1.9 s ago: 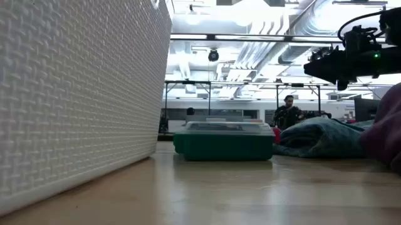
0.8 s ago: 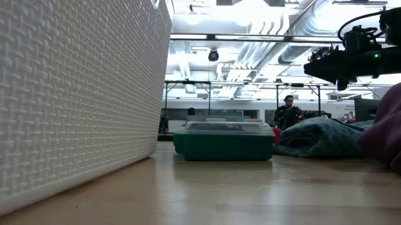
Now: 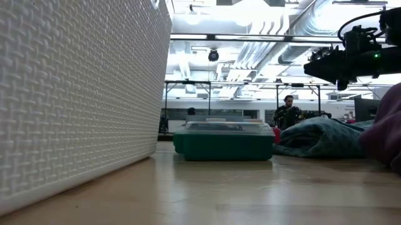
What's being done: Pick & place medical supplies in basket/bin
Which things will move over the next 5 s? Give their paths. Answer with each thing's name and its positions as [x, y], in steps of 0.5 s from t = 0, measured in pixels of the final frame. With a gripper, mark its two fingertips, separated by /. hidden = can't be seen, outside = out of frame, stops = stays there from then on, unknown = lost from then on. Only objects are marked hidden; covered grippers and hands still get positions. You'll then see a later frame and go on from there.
robot's right gripper: [303, 69]/[304, 73] [303, 69]/[304, 73] [303, 69]/[304, 73] [303, 69]/[304, 73] [303, 67]/[303, 71] [301, 53]/[301, 57] [291, 31]/[292, 35] [284, 24]/[285, 28] [277, 56]/[280, 58] [268, 63]/[271, 65] [267, 74]/[271, 74]

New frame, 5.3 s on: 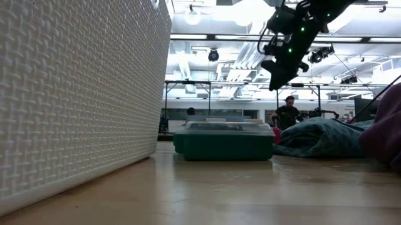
robot's right gripper: [270, 92]/[273, 91] [276, 102]/[279, 101] [279, 103]/[282, 103] [281, 106]/[284, 106] [282, 115]/[286, 115] [282, 116]/[288, 115] [284, 122]/[292, 120] [285, 131]/[294, 129] [289, 135]/[297, 134] [286, 142]/[294, 141] [286, 142]/[294, 141]

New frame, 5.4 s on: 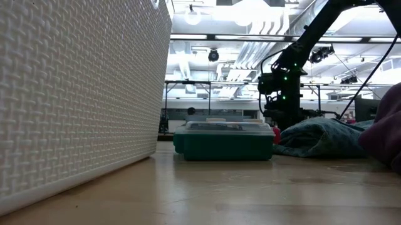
dark cylindrical roll: hidden hidden hidden [258, 89] [236, 87] [229, 91] [222, 99] hidden hidden hidden hidden
robot's right gripper: [288, 142]/[293, 141] [284, 118]/[288, 118] [282, 98]/[286, 98] [250, 91]/[254, 92] [232, 90]/[235, 92] [223, 92]/[227, 94] [222, 111]/[225, 111] [228, 119]/[231, 120] [228, 120]/[232, 120] [227, 119]/[233, 120] [224, 113]/[230, 115]

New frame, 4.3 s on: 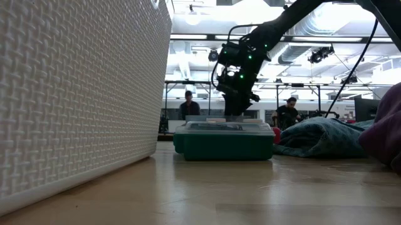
robot's right gripper: [227, 119]/[233, 120] [226, 119]/[232, 119] [227, 96]/[232, 98] [238, 100]/[244, 102] [260, 107]/[267, 108] [277, 108]/[285, 108] [289, 115]/[297, 116] [290, 118]/[298, 119] [288, 118]/[299, 119] [288, 126]/[300, 126] [288, 128]/[299, 128]

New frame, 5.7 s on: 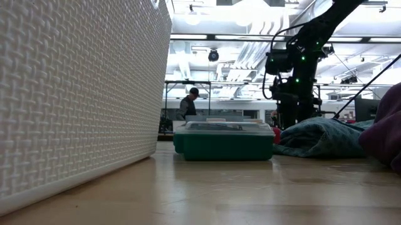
purple bandage roll: hidden hidden hidden hidden hidden hidden hidden hidden [231, 98] [228, 109] [230, 118]
robot's right gripper: [288, 130]/[299, 130] [287, 134]/[298, 134] [286, 134]/[296, 133] [287, 134]/[296, 133] [288, 134]/[295, 133] [285, 128]/[293, 128] [283, 100]/[291, 102] [253, 88]/[260, 92] [225, 94]/[233, 96] [222, 104]/[234, 106] [224, 115]/[236, 116]

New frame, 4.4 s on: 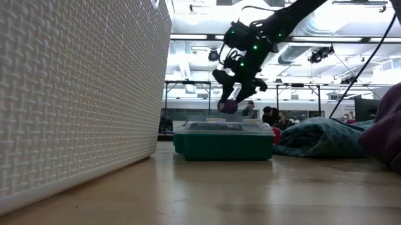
purple bandage roll: [227, 106] [229, 118] [230, 120] hidden hidden hidden hidden hidden hidden hidden hidden
robot's right gripper: [223, 103]/[234, 104] [223, 115]/[235, 115] [225, 117]/[236, 117] [223, 117]/[237, 117] [222, 116]/[237, 117] [222, 96]/[236, 98] [226, 100]/[239, 102] [249, 110]/[261, 114] [266, 116]/[280, 117] [267, 128]/[280, 129] [266, 136]/[280, 138]

